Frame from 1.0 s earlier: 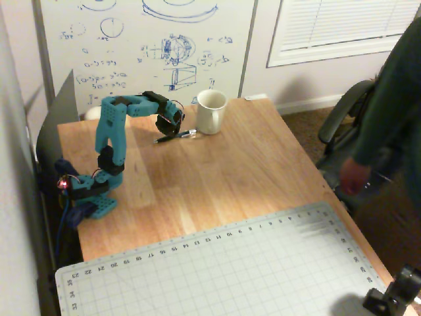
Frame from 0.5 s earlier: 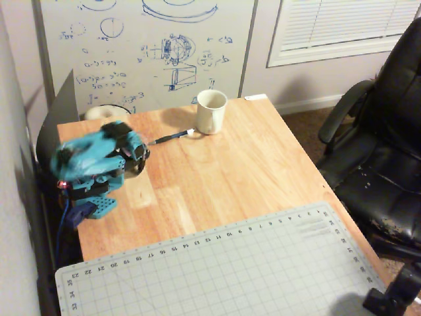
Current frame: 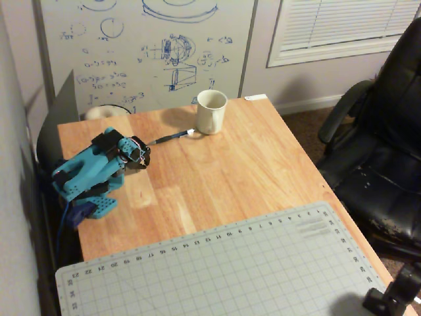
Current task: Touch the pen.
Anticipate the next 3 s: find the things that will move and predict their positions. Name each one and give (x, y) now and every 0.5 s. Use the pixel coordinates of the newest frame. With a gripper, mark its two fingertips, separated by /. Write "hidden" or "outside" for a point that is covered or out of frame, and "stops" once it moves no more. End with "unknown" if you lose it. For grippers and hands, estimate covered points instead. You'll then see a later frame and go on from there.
robot gripper: (143, 169)/(147, 166) (143, 169)/(147, 166) (144, 164)/(147, 162) (147, 144)/(151, 142) (158, 133)/(161, 131) (162, 138)/(165, 136) (162, 138)/(165, 136)

